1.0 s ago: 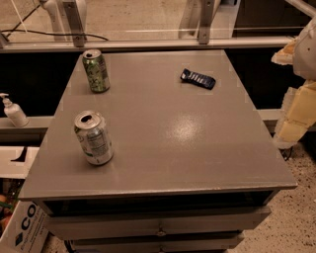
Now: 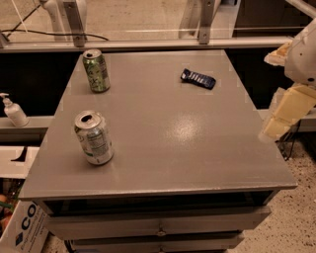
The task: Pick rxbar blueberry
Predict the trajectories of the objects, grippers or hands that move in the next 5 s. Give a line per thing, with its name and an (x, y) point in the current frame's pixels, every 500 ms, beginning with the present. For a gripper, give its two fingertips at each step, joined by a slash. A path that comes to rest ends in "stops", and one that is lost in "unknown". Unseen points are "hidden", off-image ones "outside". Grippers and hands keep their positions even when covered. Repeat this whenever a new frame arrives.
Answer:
robot gripper: (265, 138)/(266, 60) (246, 122)/(257, 61) (233, 109)/(248, 65) (224, 100)/(240, 68) (219, 99)/(235, 66) (213, 96)/(229, 64) (205, 94)/(220, 62) (196, 91)/(212, 60) (191, 89)/(203, 63) (189, 86)/(195, 72) (190, 84)/(192, 76)

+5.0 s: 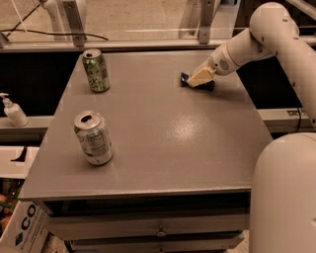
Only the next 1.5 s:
dark blue rxbar snack bar: (197, 82) (197, 76) (193, 66) (189, 60)
robot gripper: (190, 84)/(192, 76) (189, 78)/(191, 71) (185, 68)/(186, 61) (181, 61)/(183, 53)

